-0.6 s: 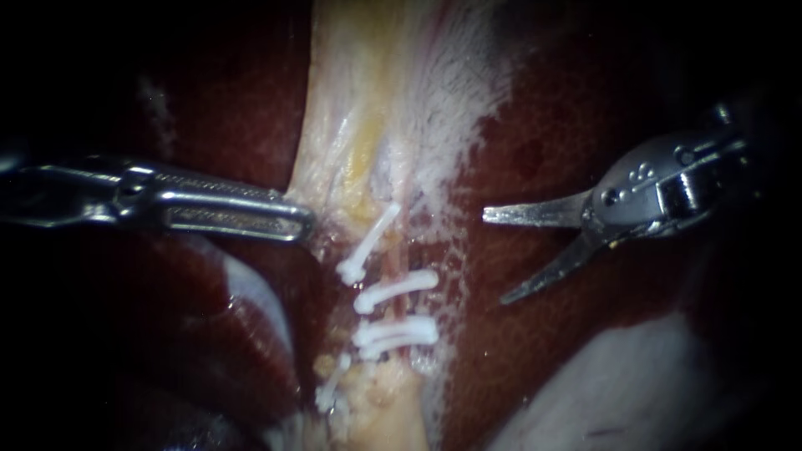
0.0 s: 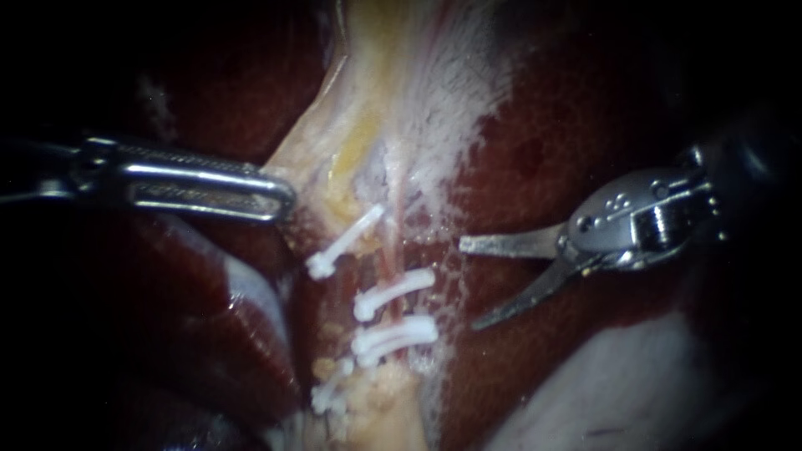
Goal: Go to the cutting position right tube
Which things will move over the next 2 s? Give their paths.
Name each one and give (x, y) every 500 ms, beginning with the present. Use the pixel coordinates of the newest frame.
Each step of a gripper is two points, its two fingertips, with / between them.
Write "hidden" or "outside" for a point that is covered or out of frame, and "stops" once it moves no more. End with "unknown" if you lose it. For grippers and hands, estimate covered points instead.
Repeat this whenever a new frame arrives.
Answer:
gallbladder neck with yellow fatty tissue: (346, 140) (332, 150) stops
thin white surgical clip: (345, 243) (315, 256) stops
curved white surgical clip: (393, 292) (382, 311) (378, 313) stops
pair of white surgical clips: (393, 337) (383, 356) (382, 358) stops
left gripper: (294, 192)/(291, 209) (262, 197)/(257, 215) stops
right gripper: (460, 244)/(474, 326) (432, 291)/(445, 366) (417, 296)/(425, 363) (402, 315)/(397, 358) (386, 335)/(368, 353)

